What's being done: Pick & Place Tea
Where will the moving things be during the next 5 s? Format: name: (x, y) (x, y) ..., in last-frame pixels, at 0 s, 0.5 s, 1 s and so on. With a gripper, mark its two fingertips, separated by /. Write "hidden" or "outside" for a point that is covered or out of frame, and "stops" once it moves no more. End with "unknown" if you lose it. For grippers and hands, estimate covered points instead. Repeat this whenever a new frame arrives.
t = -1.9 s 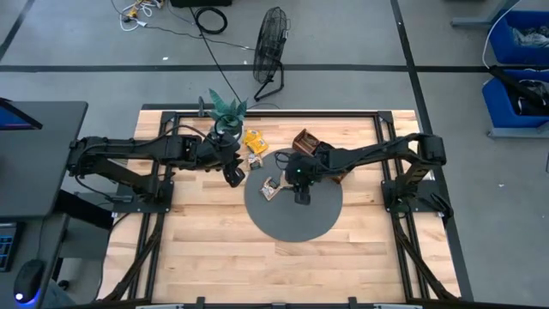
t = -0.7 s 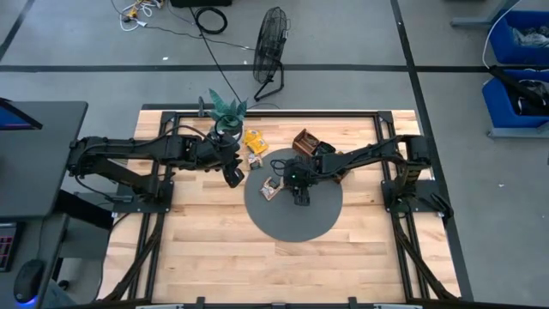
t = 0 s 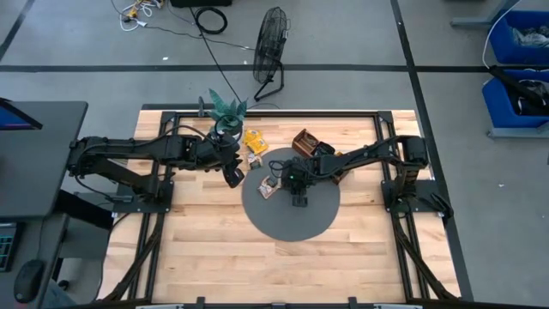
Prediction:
pink tea bag: (281, 182) (280, 182) (284, 179) (274, 184) (273, 184) (272, 184) (271, 184) (272, 183) (275, 183) (278, 164) (277, 158)
robot's left gripper: (240, 156)/(243, 160) (240, 156)/(243, 160) (241, 157)/(244, 162) (262, 166)/(262, 172) (265, 179)/(264, 185) (268, 181)/(267, 187) (268, 181)/(267, 187) (268, 183)/(268, 184) (268, 182)/(268, 182) (273, 163)/(273, 163) (273, 157)/(273, 157)
robot's right gripper: (291, 190)/(291, 185) (291, 189)/(291, 188) (292, 185)/(292, 185) (282, 189)/(282, 189) (281, 189)/(281, 189) (280, 190)/(280, 190) (279, 189)/(279, 189) (279, 188)/(279, 188) (285, 174)/(283, 171) (288, 160)/(289, 150) (279, 163)/(281, 153)

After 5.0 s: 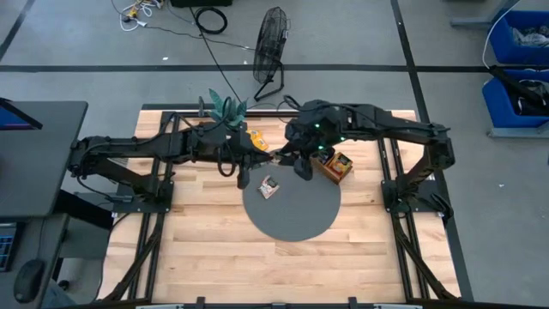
pink tea bag: (277, 158) (277, 159) (290, 135) (299, 129) (305, 135) (307, 138) stops
robot's left gripper: (273, 157)/(273, 157) (272, 158)/(272, 158) (264, 154)/(264, 155) (263, 155)/(263, 156) (264, 154)/(264, 155) (264, 152)/(264, 153) (264, 151)/(264, 151) (264, 151)/(264, 151) (264, 151)/(264, 151) (262, 149)/(263, 150) (263, 167)/(263, 167)
robot's right gripper: (279, 163)/(281, 153) (279, 158)/(279, 158) (291, 133)/(291, 133) (301, 132)/(301, 132) (307, 134)/(307, 134) (309, 133)/(309, 133) (309, 135)/(309, 135) (311, 136)/(312, 135) (310, 138)/(314, 133) (306, 124)/(311, 118) (309, 144)/(312, 140)

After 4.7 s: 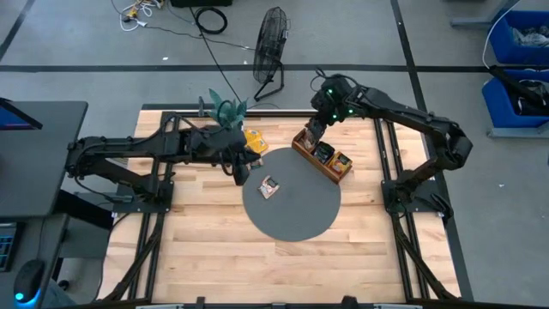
pink tea bag: (269, 187) (269, 187) (269, 187) (269, 187) (269, 187) (269, 187) (269, 187) (270, 183) (274, 172) (280, 168) (283, 166)
robot's left gripper: (261, 155)/(261, 156) (263, 170)/(263, 171) (261, 176)/(261, 176) (261, 185)/(266, 189) (258, 182)/(266, 188) (260, 183)/(268, 189) (260, 186)/(266, 191) (264, 188)/(264, 188) (269, 168)/(269, 168) (274, 165)/(274, 165) (277, 165)/(277, 165)
robot's right gripper: (305, 126)/(309, 120) (309, 151)/(313, 146) (311, 166)/(315, 160) (301, 177)/(304, 170) (294, 177)/(296, 170) (293, 178)/(296, 171) (292, 176)/(295, 169) (291, 175)/(294, 168) (287, 166)/(291, 160) stops

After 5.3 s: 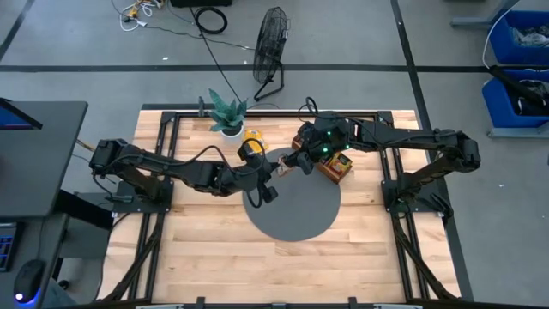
pink tea bag: (284, 166) (285, 162) (296, 138) (302, 135) (299, 137) (298, 139) (298, 140) (302, 139) (305, 138) stops
robot's left gripper: (279, 164)/(279, 164) (277, 163)/(278, 164) (259, 156)/(264, 162) (259, 156)/(264, 162) (259, 156)/(264, 162) (259, 156)/(263, 162) (258, 156)/(263, 162) (246, 157)/(252, 161) (242, 151)/(252, 154) (247, 160)/(261, 163) (249, 162)/(263, 163)
robot's right gripper: (284, 163)/(287, 159) (286, 159)/(286, 159) (299, 136)/(299, 136) (308, 130)/(308, 130) (308, 132)/(308, 132) (306, 136)/(306, 136) (304, 139)/(308, 136) (300, 132)/(305, 125) (310, 128)/(315, 121) (312, 136)/(317, 129) (313, 139)/(317, 130)

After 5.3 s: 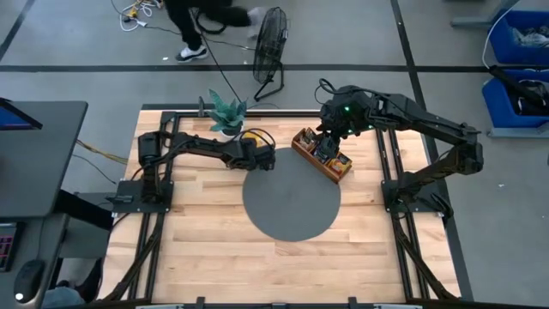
pink tea bag: hidden hidden hidden hidden (259, 137) (259, 125) (260, 116) (260, 113) (260, 111) stops
robot's left gripper: (248, 161)/(262, 162) (249, 164)/(260, 165) (255, 167)/(255, 167) (259, 160)/(259, 160) (262, 141)/(262, 141) (265, 122)/(265, 122) (265, 118)/(266, 118) (266, 116)/(266, 116) stops
robot's right gripper: (313, 139)/(316, 130) (313, 139)/(316, 130) (313, 139)/(316, 131) (313, 138)/(316, 130) (301, 136)/(303, 127) (287, 148)/(285, 136) (275, 138)/(274, 128) (267, 128)/(268, 118) (266, 129)/(267, 121) (265, 127)/(266, 118) (265, 122)/(266, 118)

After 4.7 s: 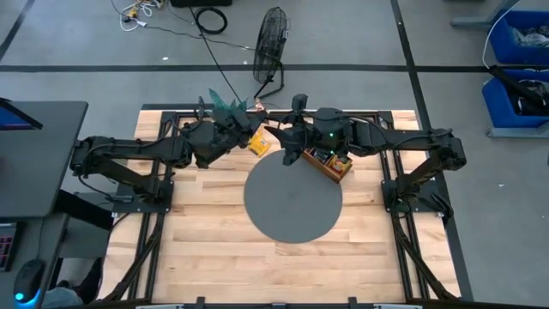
pink tea bag: (260, 109) (259, 109) (257, 107) (244, 96) (247, 98) (250, 101) (253, 104) (254, 104) (253, 103) (255, 102) (259, 100)
robot's left gripper: (267, 113)/(267, 113) (268, 115)/(269, 114) (260, 107)/(261, 106) (242, 94)/(243, 93) (247, 97)/(247, 97) (258, 106)/(259, 105) stops
robot's right gripper: (265, 126)/(266, 117) (266, 120)/(266, 120) (268, 122)/(268, 122) (275, 117)/(276, 117) (260, 122)/(265, 104) (257, 116)/(262, 101) (260, 116)/(262, 105) (262, 109)/(262, 107) (263, 106)/(263, 106) (265, 105)/(265, 105) (267, 103)/(267, 103)

